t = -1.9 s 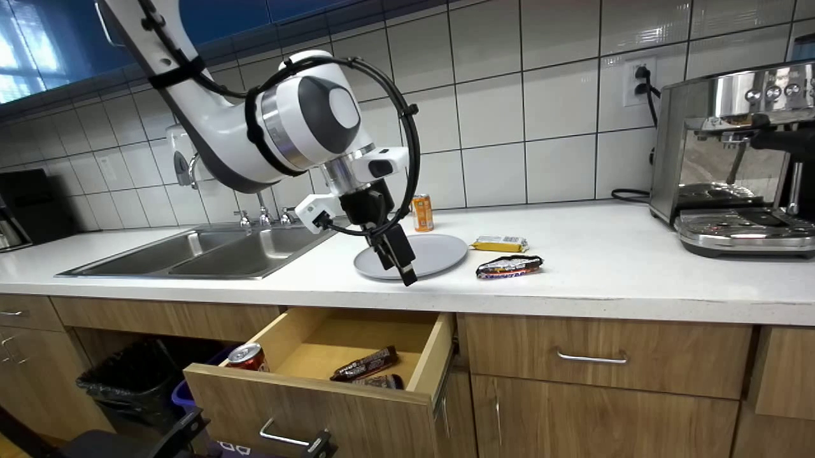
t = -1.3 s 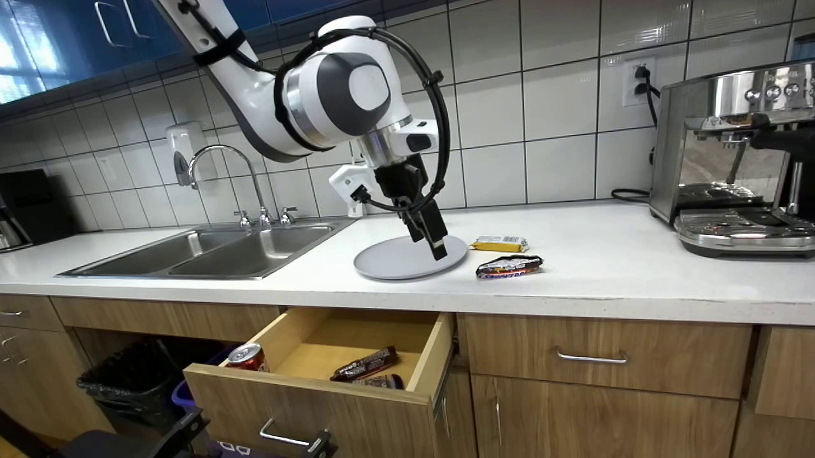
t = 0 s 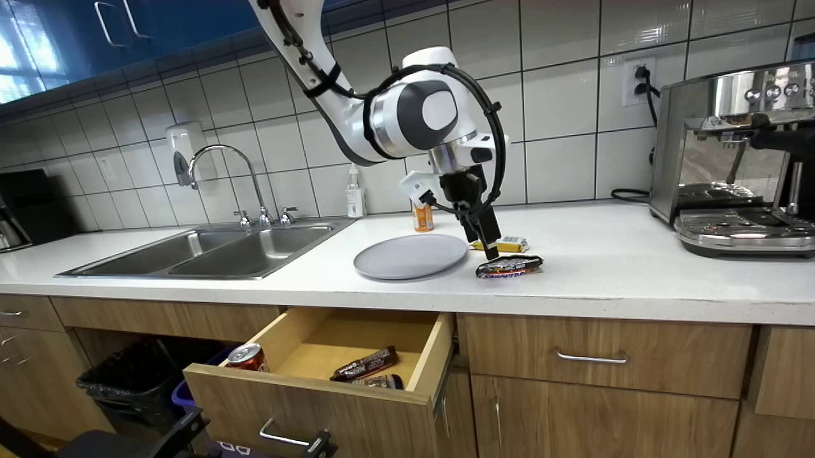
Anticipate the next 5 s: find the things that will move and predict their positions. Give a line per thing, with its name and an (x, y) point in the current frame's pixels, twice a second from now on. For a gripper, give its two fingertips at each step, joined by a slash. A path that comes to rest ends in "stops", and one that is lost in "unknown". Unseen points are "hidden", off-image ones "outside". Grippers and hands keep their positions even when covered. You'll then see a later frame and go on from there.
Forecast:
black wrapped candy bar: (509, 266) (509, 266) (509, 266) (507, 265) (509, 264) (500, 257) (488, 249) (453, 256) (414, 272) (382, 287) (371, 295)
gripper: (495, 258)/(474, 243) (506, 264)/(486, 249) (516, 272)/(495, 257) (513, 273)/(503, 265) (513, 271)/(510, 269) (511, 267)/(508, 264) (493, 257)/(490, 254) (459, 263)/(455, 260) (420, 280)/(415, 278) (389, 293)/(384, 292) (378, 301)/(372, 301)

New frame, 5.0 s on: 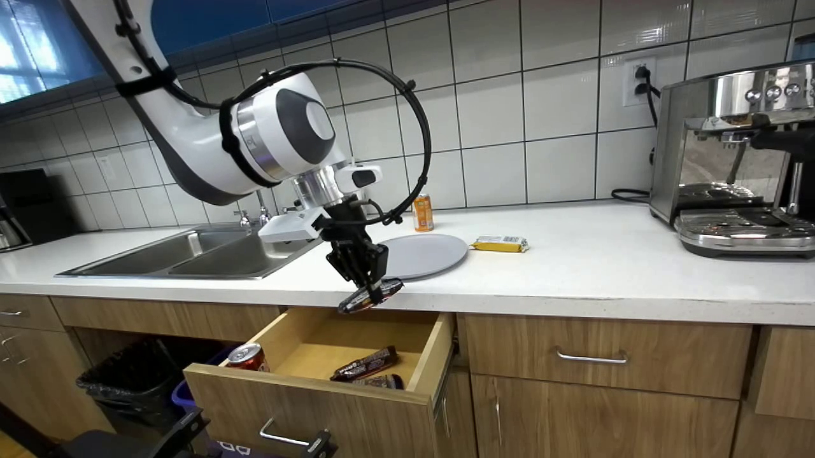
black wrapped candy bar: (371, 295) (360, 315) (358, 331) (360, 342) (360, 346) (363, 354) (365, 363) stops
gripper: (378, 301)/(372, 301) (366, 321)/(360, 321) (364, 338)/(358, 338) (371, 347)/(365, 348) (381, 343)/(357, 344) (388, 331)/(353, 334) (387, 310)/(351, 314) (393, 286)/(356, 287) (403, 261)/(368, 259) (420, 240)/(387, 237) (442, 235)/(412, 230)

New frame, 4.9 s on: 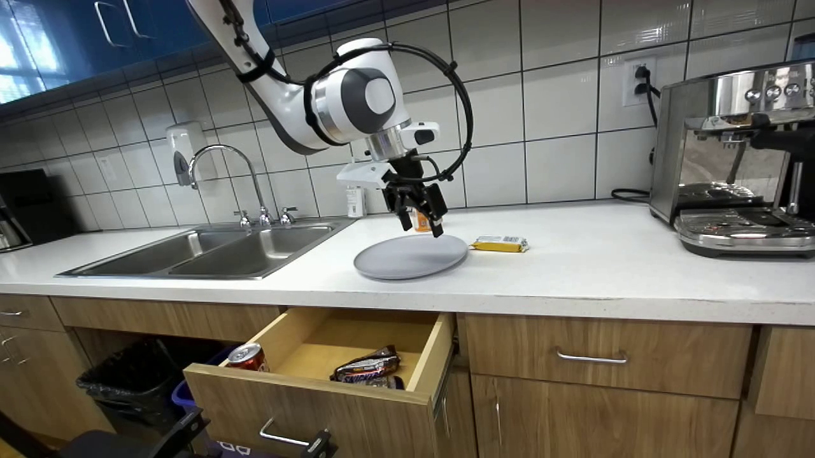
gripper: (439, 235)/(409, 230) (457, 236)/(432, 228) (471, 239)/(451, 229) (484, 240)/(468, 228) (496, 239)/(482, 228) (498, 242)/(487, 230) (500, 248)/(491, 236) (500, 250)/(492, 238) (500, 250)/(496, 244) (498, 249)/(495, 244) (498, 241)/(494, 236)

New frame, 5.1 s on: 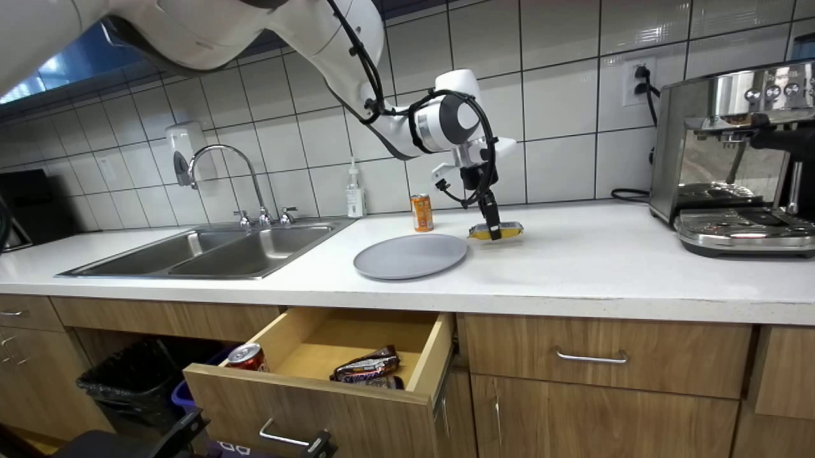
yellow wrapped snack bar: (495, 232) (482, 233) (461, 237) (431, 251) (398, 270) (375, 288) (358, 306) (341, 323) (341, 335) hidden hidden
gripper: (499, 239)/(495, 234) (487, 241)/(482, 234) (465, 246)/(459, 240) (437, 256)/(428, 250) (404, 277)/(393, 272) (377, 297)/(365, 293) (354, 316)/(343, 311) (344, 331)/(334, 326) (348, 344)/(338, 339) (354, 345)/(336, 336) (349, 345)/(328, 335)

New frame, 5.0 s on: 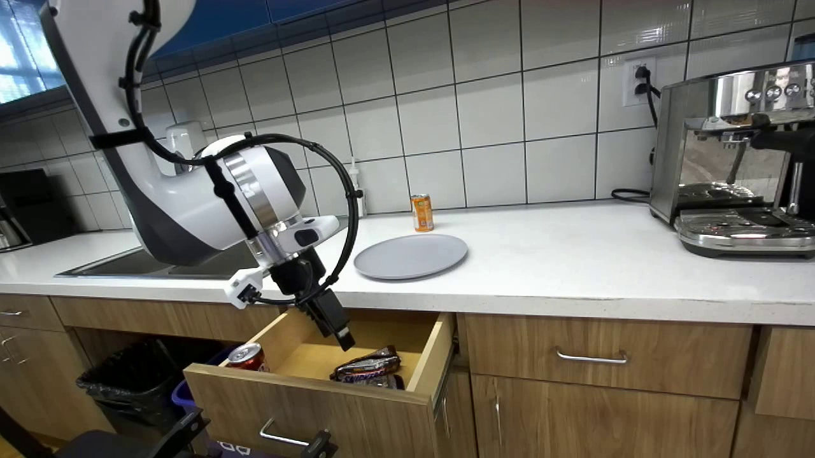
gripper: (349, 345)/(328, 335) (334, 358)/(310, 348) (336, 356)/(308, 347) (329, 359)/(297, 350) (316, 343)/(280, 341) (299, 346)/(258, 346) (294, 355)/(251, 356) (292, 371)/(249, 372) (300, 383)/(256, 384) (313, 389)/(269, 392) (328, 392)/(282, 397)

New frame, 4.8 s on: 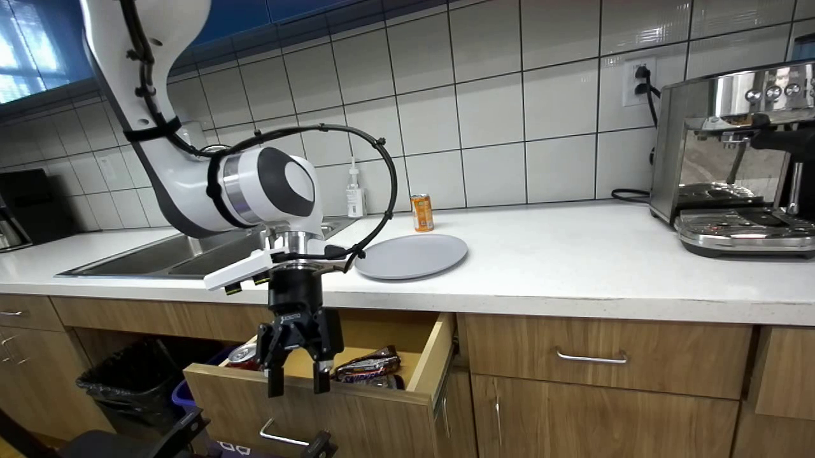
black wrapped candy bar: (367, 368) (372, 361) (376, 353) (379, 346) (382, 339) (385, 333) hidden hidden hidden hidden hidden
wooden drawer with metal handle: (326, 382) (331, 378) (337, 373) (342, 369) (347, 364) (352, 358) (358, 353) (363, 348) stops
gripper: (323, 392)/(277, 396) (333, 389)/(288, 394) (350, 373)/(305, 381) (358, 365)/(314, 373) (364, 358)/(321, 365) (370, 352)/(329, 359) (377, 346)/(339, 353) (383, 338)/(347, 344) (386, 334)/(350, 341) (386, 334)/(349, 341) (387, 322)/(347, 330)

